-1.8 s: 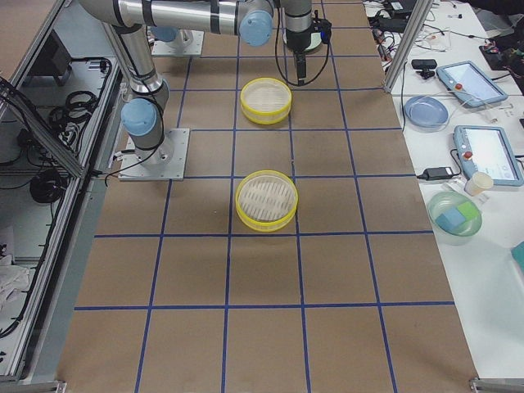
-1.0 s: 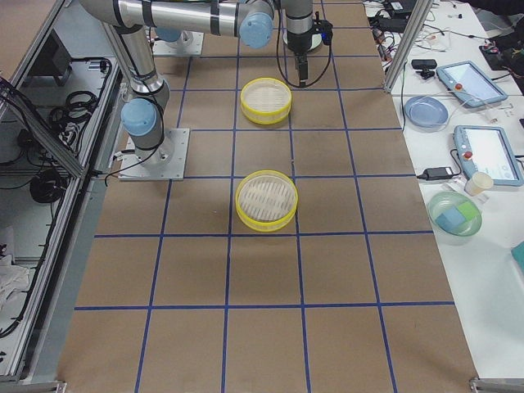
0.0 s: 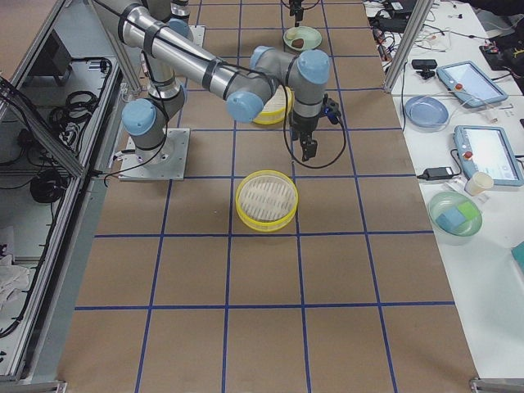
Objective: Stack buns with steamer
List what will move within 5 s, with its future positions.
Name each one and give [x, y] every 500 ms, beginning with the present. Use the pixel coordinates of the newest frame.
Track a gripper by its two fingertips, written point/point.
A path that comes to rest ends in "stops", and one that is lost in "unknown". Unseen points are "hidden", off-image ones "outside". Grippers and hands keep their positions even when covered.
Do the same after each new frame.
yellow steamer basket: [266, 201] [266, 201] [267, 201] [269, 201] [271, 181] [272, 153] [272, 128] [271, 119] [271, 115] [270, 110] [271, 106]
robot's left gripper: [292, 17]/[297, 27] [293, 25]/[298, 34] [293, 29]/[297, 38] [294, 34]/[295, 35] [298, 28]/[299, 29] [294, 39]/[295, 40] [282, 63]/[283, 64] [270, 81]/[271, 83] [267, 85]/[268, 87] [269, 80]/[275, 89] [276, 67]/[283, 76]
robot's right gripper: [295, 141]/[305, 160] [289, 197]/[305, 215] [283, 213]/[298, 227] [289, 220]/[291, 222] [290, 205]/[292, 207] [289, 166]/[290, 168] [286, 143]/[287, 145] [285, 140]/[286, 142] [285, 135]/[286, 137] [282, 130]/[283, 132] [281, 128]/[282, 130]

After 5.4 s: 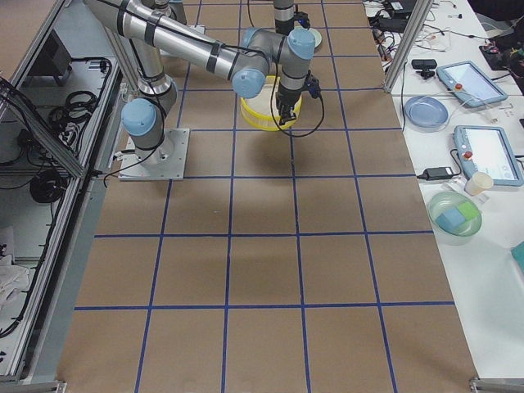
yellow steamer basket: [271, 102] [270, 97] [269, 92] stops
brown bun: hidden hidden hidden [298, 43] [298, 43] [298, 43] [298, 42] hidden hidden hidden [277, 58]
robot's left gripper: [285, 52]/[291, 62] [295, 24]/[299, 33] [292, 24]/[296, 33] [298, 28]/[303, 36] [298, 34]/[303, 41] [298, 39]/[302, 45] [299, 42]/[301, 44] [301, 35]/[302, 36] [299, 34]/[300, 35] [288, 48]/[289, 49] [277, 61]/[278, 62]
robot's right gripper: [281, 121]/[282, 123] [278, 105]/[279, 106] [275, 104]/[276, 105] [273, 104]/[274, 105] [273, 105]/[274, 107] [272, 106]/[273, 108] [272, 101]/[275, 110] [285, 80]/[290, 95] [298, 48]/[303, 63] [306, 42]/[306, 58] [306, 42]/[306, 59]

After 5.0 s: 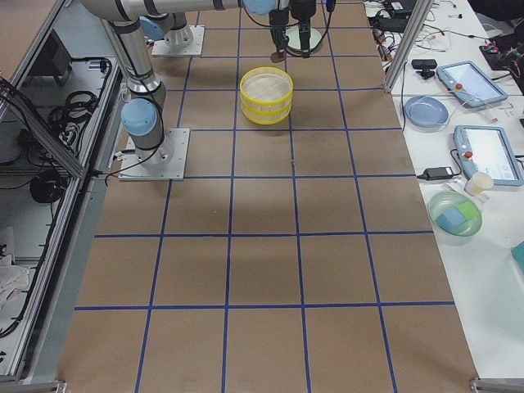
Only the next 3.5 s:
brown bun: [277, 57] [275, 64] [274, 70] [273, 75] stops
robot's left gripper: [278, 60]/[279, 60] [272, 64]/[276, 69] [275, 57]/[282, 65] [288, 34]/[295, 41] outside outside stops

